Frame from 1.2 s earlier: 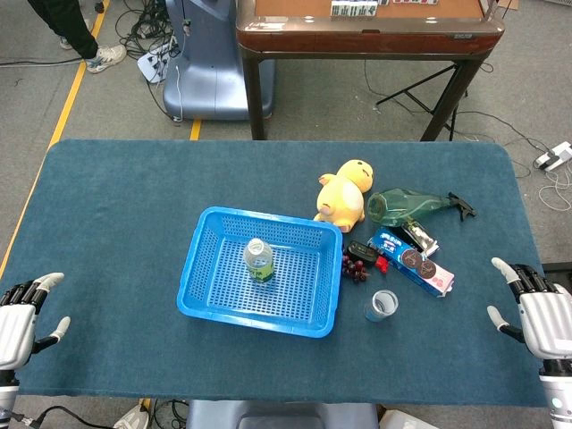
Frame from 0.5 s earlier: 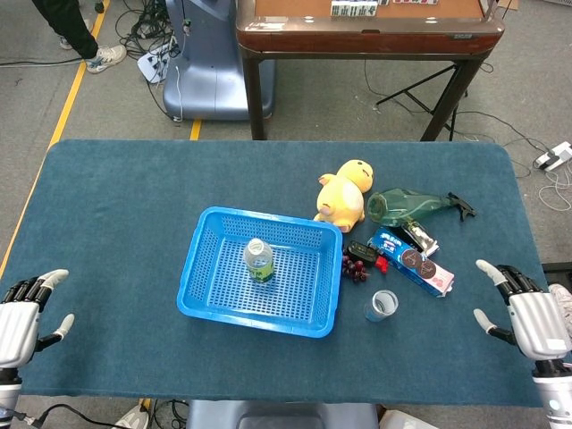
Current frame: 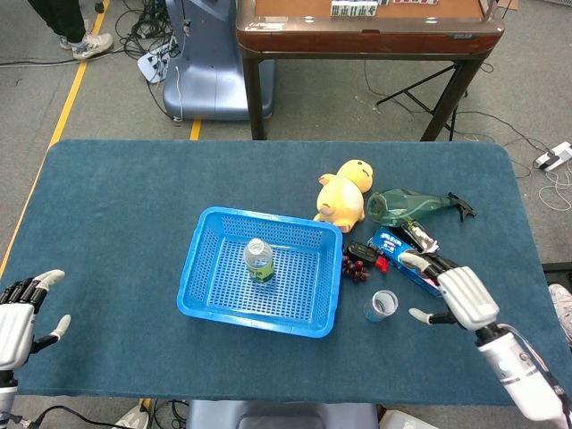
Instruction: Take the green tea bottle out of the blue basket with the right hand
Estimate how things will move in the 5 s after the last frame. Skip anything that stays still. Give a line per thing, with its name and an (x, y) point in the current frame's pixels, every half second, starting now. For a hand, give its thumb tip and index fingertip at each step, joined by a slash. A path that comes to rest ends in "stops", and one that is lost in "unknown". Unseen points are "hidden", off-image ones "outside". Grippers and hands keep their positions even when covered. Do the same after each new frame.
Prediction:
green tea bottle: (259, 261) (259, 261) (259, 261) (258, 263) (271, 245) (350, 237) (403, 256) (413, 270) (412, 275) (418, 280) (425, 286)
left robot hand: (69, 316)/(63, 273) (65, 318)/(62, 280) (64, 317)/(61, 282) (60, 319)/(57, 283) (60, 317)/(57, 282) (70, 315)/(68, 281) (73, 317)/(71, 282) (72, 319)/(71, 284) (73, 319)/(71, 285) (75, 317)/(74, 283) (77, 318)/(76, 283)
right robot hand: (410, 311)/(399, 256) (336, 298)/(320, 231) (290, 290)/(274, 227) (264, 277)/(250, 243) (275, 259)/(265, 223) (354, 254)/(344, 214) (406, 272)/(400, 233) (415, 284)/(410, 246) (421, 288)/(418, 240) (456, 287)/(458, 242) (492, 301)/(491, 277)

